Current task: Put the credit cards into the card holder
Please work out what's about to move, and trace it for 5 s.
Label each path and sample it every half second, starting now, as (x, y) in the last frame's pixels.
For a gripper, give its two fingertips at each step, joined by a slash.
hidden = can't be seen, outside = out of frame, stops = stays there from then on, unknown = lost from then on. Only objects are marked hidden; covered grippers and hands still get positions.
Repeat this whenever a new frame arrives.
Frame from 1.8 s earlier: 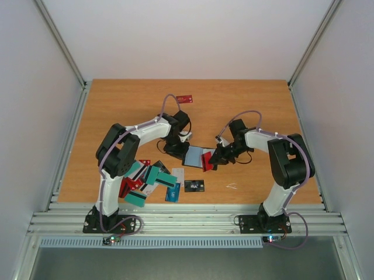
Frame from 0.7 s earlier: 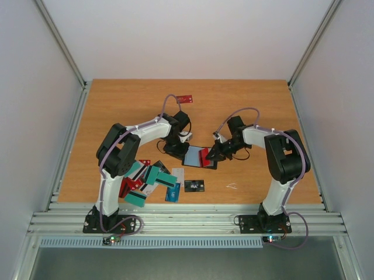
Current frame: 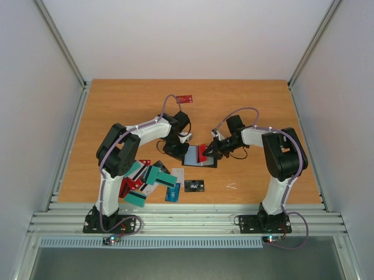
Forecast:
red card with stripe: (203, 153) (200, 153) (197, 155) (197, 156) (198, 157) (196, 157) stops
robot's left gripper: (182, 161)/(183, 161) (182, 161)/(183, 162) (182, 162)/(183, 162) (183, 162)/(184, 162) (183, 163)/(184, 163) (183, 163)/(185, 163) (183, 163)/(185, 163) (180, 160)/(185, 161) (180, 148)/(188, 148) (186, 150)/(194, 150) (187, 150)/(193, 150)
robot's right gripper: (203, 155)/(203, 155) (201, 156)/(201, 156) (197, 157)/(197, 157) (196, 159)/(200, 159) (197, 161)/(203, 161) (193, 159)/(200, 158) (192, 160)/(199, 159) (193, 160)/(200, 159) (195, 150)/(203, 147) (200, 151)/(215, 144) (203, 144)/(219, 138)

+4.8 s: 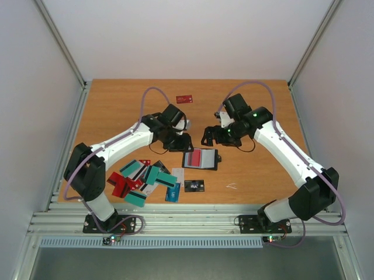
red card with stripe: (194, 157) (194, 157) (194, 157) (194, 157) (193, 157) (193, 156) (193, 156) (199, 157) (204, 159) stops
robot's left gripper: (186, 151)/(193, 151) (186, 153)/(192, 154) (186, 160)/(192, 159) (187, 158)/(193, 158) (187, 158)/(193, 158) (190, 157)/(194, 158) (194, 157)/(194, 157) (195, 155)/(196, 155) (200, 158)/(206, 161) (201, 158)/(214, 160) (176, 167)/(188, 170)
robot's right gripper: (203, 147)/(220, 140) (198, 154)/(207, 153) (197, 156)/(201, 156) (198, 158)/(200, 158) (198, 158)/(199, 158) (198, 158)/(199, 158) (197, 158)/(199, 158) (209, 148)/(213, 148) (223, 159)/(229, 158) (223, 157)/(232, 156) (215, 163)/(222, 162)

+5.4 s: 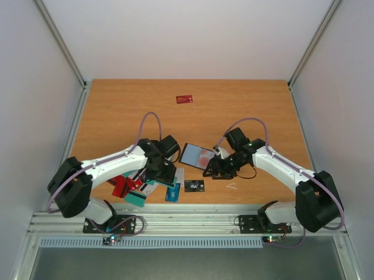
blue card: (173, 192) (173, 192) (173, 192) (173, 192) (173, 192) (173, 192) (173, 192) (174, 193) (177, 196) (178, 198) (179, 201)
robot's left gripper: (159, 179)/(172, 182) (133, 193)/(150, 189) (151, 189)/(165, 186) (158, 184)/(174, 183) (158, 184)/(175, 182) (163, 183)/(179, 182) (163, 188)/(178, 187) (165, 193)/(178, 192) (169, 195)/(185, 196) (170, 197)/(186, 199) (169, 200)/(185, 201)
robot's right gripper: (204, 178)/(211, 176) (194, 178)/(201, 176) (192, 186)/(199, 183) (201, 188)/(210, 185) (208, 189)/(218, 187) (206, 195)/(216, 192) (205, 196)/(215, 193) (202, 196)/(212, 193) (201, 196)/(212, 192) (200, 196)/(211, 193) (202, 202)/(212, 200)

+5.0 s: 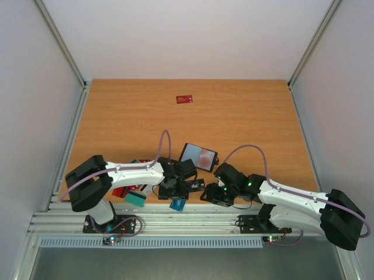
blue card: (179, 201) (179, 201) (182, 201) (185, 201) (186, 198) (195, 191) (204, 166) (201, 140) (197, 131) (198, 129) (201, 133)
robot's left gripper: (169, 199)/(185, 200) (168, 199)/(178, 200) (175, 202)/(183, 202) (178, 202)/(185, 202) (178, 202)/(186, 202) (175, 198)/(187, 197) (180, 169)/(194, 169) (185, 133)/(191, 130) (195, 122)/(195, 122) (196, 122)/(196, 122) (196, 127)/(198, 123)
robot's right gripper: (201, 202)/(211, 200) (190, 208)/(199, 206) (183, 209)/(192, 208) (183, 208)/(189, 208) (186, 207)/(187, 207) (196, 204)/(196, 204) (209, 173)/(209, 173) (201, 145)/(201, 145) (198, 139)/(201, 138) (201, 132)/(202, 132) (202, 134)/(202, 134)

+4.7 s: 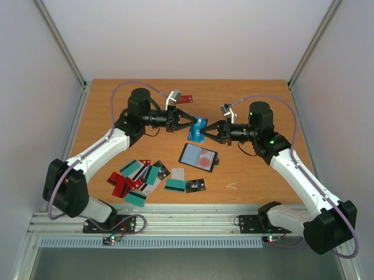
blue card: (198, 129) (204, 139) (208, 157) (205, 159) (203, 157) (202, 156) (201, 156) (200, 155) (198, 155) stops
robot's left gripper: (197, 122)/(197, 122) (188, 130)/(196, 127) (178, 150)/(182, 149) (179, 152)/(183, 153) (180, 152)/(184, 152) stops
robot's right gripper: (201, 133)/(201, 132) (209, 141)/(209, 141) (210, 159)/(210, 159) (206, 160)/(206, 160) (205, 158)/(205, 158) (203, 157)/(203, 157) (202, 156)/(202, 156) (201, 155)/(201, 155) (200, 156)/(200, 156) (196, 156)/(197, 156) (196, 155)/(201, 155)

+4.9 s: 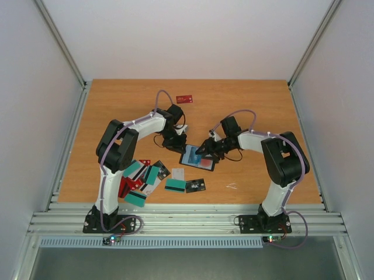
robot's left gripper: (182, 153)/(185, 153) (182, 153)/(185, 153) (183, 153)/(186, 153) (183, 154)/(186, 154) (183, 154)/(186, 154) (179, 150)/(185, 151) (182, 151)/(187, 151) (184, 155)/(190, 154) (184, 159)/(191, 158) stops
robot's right gripper: (196, 155)/(201, 156) (193, 159)/(200, 158) (196, 159)/(204, 158) (191, 158)/(198, 157) (189, 159)/(197, 157) (190, 157)/(198, 154) (193, 156)/(199, 155) (193, 156)/(195, 156) (193, 159)/(194, 159) stops

